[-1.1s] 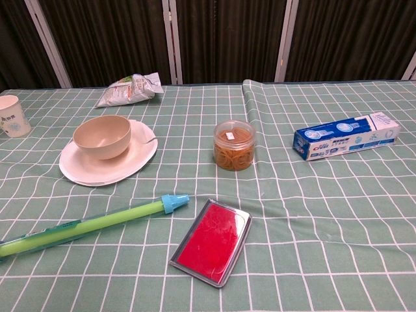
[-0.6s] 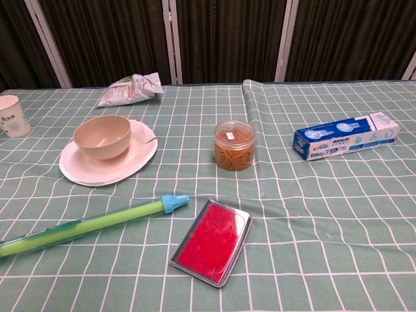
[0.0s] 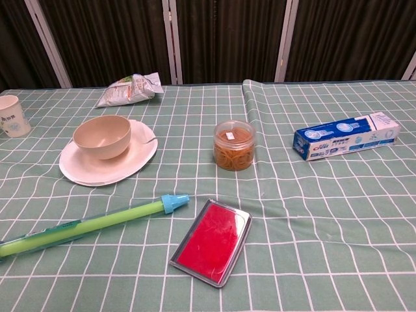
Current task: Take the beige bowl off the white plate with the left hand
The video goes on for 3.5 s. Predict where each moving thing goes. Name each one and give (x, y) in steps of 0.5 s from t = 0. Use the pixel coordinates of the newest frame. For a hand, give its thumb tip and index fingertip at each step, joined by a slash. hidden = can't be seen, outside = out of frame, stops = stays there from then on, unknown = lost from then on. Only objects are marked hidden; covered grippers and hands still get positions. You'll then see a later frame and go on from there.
beige bowl: (102, 137) (102, 137) (102, 137) (104, 133) (77, 138) (31, 150) (14, 191) (16, 191)
left robot hand: outside (17, 138)/(32, 101) (72, 150)/(83, 126) (89, 150)/(91, 140) (57, 162)/(56, 156) (1, 180)/(1, 174) (0, 211)/(0, 195) outside

